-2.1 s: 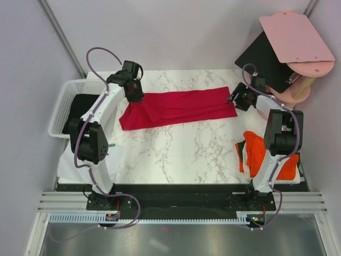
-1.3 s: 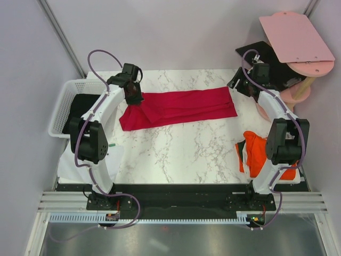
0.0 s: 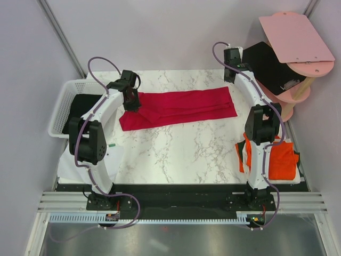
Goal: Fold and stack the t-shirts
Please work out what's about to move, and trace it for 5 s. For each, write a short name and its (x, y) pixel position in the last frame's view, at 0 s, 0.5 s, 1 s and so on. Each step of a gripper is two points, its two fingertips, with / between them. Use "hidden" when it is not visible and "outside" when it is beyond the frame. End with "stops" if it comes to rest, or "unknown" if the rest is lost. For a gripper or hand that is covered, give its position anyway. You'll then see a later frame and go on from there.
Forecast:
robot's left gripper: (137, 111)/(137, 111) (136, 111)/(136, 111) (136, 112)/(136, 112) (136, 112)/(136, 112) (135, 107)/(135, 107) (136, 99)/(136, 99) (129, 101)/(145, 96) (151, 112)/(151, 112) (151, 119)/(151, 119) (153, 109)/(153, 109) (156, 97)/(156, 97)
robot's right gripper: (233, 79)/(233, 79) (244, 75)/(244, 75) (240, 73)/(240, 73) (221, 67)/(221, 67) (210, 102)/(210, 102) (205, 106)/(205, 106) (203, 111)/(203, 111) (203, 114)/(203, 114) (204, 114)/(204, 114) (205, 113)/(205, 113) (207, 113)/(207, 113)

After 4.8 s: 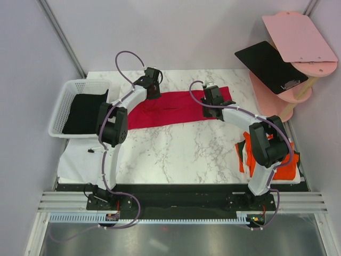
robot's left gripper: (157, 97)/(157, 97) (151, 98)/(151, 98) (151, 111)/(151, 111) (154, 105)/(154, 105) (154, 96)/(154, 96) (145, 104)/(145, 104) (145, 123)/(145, 123) (146, 117)/(146, 117) (139, 102)/(139, 102) (141, 104)/(141, 104) (143, 112)/(143, 112)
robot's right gripper: (206, 113)/(206, 113) (205, 105)/(205, 105) (205, 102)/(205, 102) (208, 102)/(208, 102) (207, 100)/(207, 100) (212, 99)/(212, 99) (213, 99)/(213, 99) (215, 105)/(215, 105) (215, 128)/(215, 128) (213, 133)/(213, 133) (215, 125)/(215, 125)

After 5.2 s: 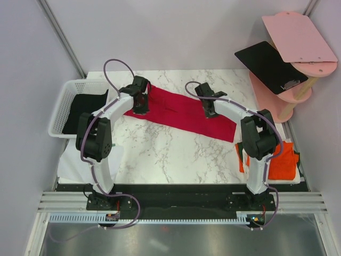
red t-shirt: (180, 113) (180, 113) (180, 113) (181, 114) (180, 117) (180, 118) (180, 118) (180, 118) (178, 120) (173, 126) (167, 133)
robot's left gripper: (144, 114)/(144, 114) (140, 111)/(140, 111) (140, 112)/(140, 112) (142, 104)/(142, 104) (145, 100)/(145, 100) (148, 119)/(161, 115) (175, 163)/(186, 159) (204, 163)/(208, 161) (198, 165)/(198, 165) (171, 177)/(171, 177) (157, 182)/(157, 182)
robot's right gripper: (215, 116)/(215, 116) (223, 110)/(223, 110) (224, 112)/(224, 112) (220, 122)/(220, 122) (211, 134)/(211, 134) (210, 121)/(210, 121) (220, 107)/(220, 107) (219, 106)/(223, 106) (217, 105)/(222, 105) (197, 109)/(203, 109) (179, 99)/(183, 100)

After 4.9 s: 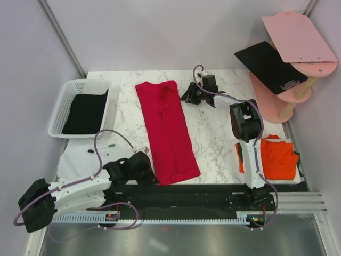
red t-shirt: (167, 132) (167, 133) (171, 126) (177, 121) stops
robot's left gripper: (158, 181)/(158, 181) (150, 183)/(159, 180) (145, 182)/(160, 179) (145, 178)/(161, 175) (153, 164)/(153, 164) (140, 147)/(140, 147) (142, 149)/(142, 149) (142, 151)/(142, 151) (143, 152)/(143, 152) (142, 155)/(157, 152) (160, 161)/(167, 159)
robot's right gripper: (181, 100)/(185, 101) (172, 100)/(172, 100) (187, 93)/(187, 93) (190, 90)/(201, 94) (170, 130)/(170, 130) (179, 151)/(179, 151) (176, 153)/(176, 153) (172, 162)/(172, 162) (178, 166)/(178, 166) (185, 150)/(195, 147) (201, 161)/(210, 161)

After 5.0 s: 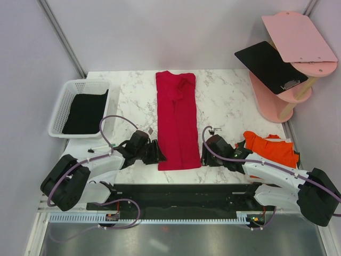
red t-shirt: (177, 121) (177, 121) (177, 121) (177, 121) (177, 119) (177, 113) (176, 108) stops
robot's left gripper: (160, 161)/(166, 159) (159, 164)/(167, 161) (158, 165)/(165, 163) (160, 165)/(163, 165) (159, 166)/(159, 166) (162, 136)/(162, 136) (162, 118)/(162, 118) (151, 120)/(166, 116) (149, 138)/(162, 134) (154, 129)/(165, 126) (154, 137)/(163, 134)
robot's right gripper: (200, 161)/(209, 161) (195, 163)/(203, 164) (197, 165)/(204, 165) (195, 165)/(201, 165) (197, 162)/(197, 162) (197, 138)/(197, 138) (190, 112)/(190, 112) (190, 108)/(207, 108) (190, 129)/(203, 131) (188, 126)/(196, 128) (189, 131)/(196, 133)

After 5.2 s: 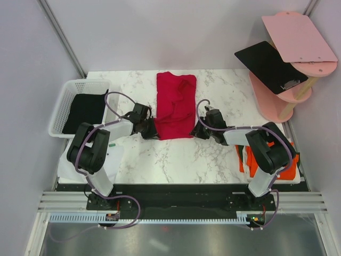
red t-shirt: (176, 106) (177, 111) (178, 112) (179, 108) (180, 104) (181, 102) (182, 102) (182, 102) (181, 108) (178, 124) (176, 138)
robot's left gripper: (159, 137)/(159, 137) (159, 140)/(159, 140) (161, 126)/(161, 126) (163, 107)/(163, 107) (166, 91)/(166, 91) (158, 90)/(169, 85) (168, 99)/(168, 99) (180, 107)/(180, 107) (178, 114)/(178, 114) (176, 141)/(176, 141) (171, 142)/(171, 142)
robot's right gripper: (190, 134)/(191, 135) (192, 143)/(192, 143) (194, 136)/(194, 136) (195, 116)/(195, 116) (197, 99)/(197, 99) (191, 87)/(202, 89) (198, 89)/(210, 92) (191, 103)/(191, 103) (190, 110)/(190, 110) (188, 135)/(188, 135) (187, 145)/(187, 145)

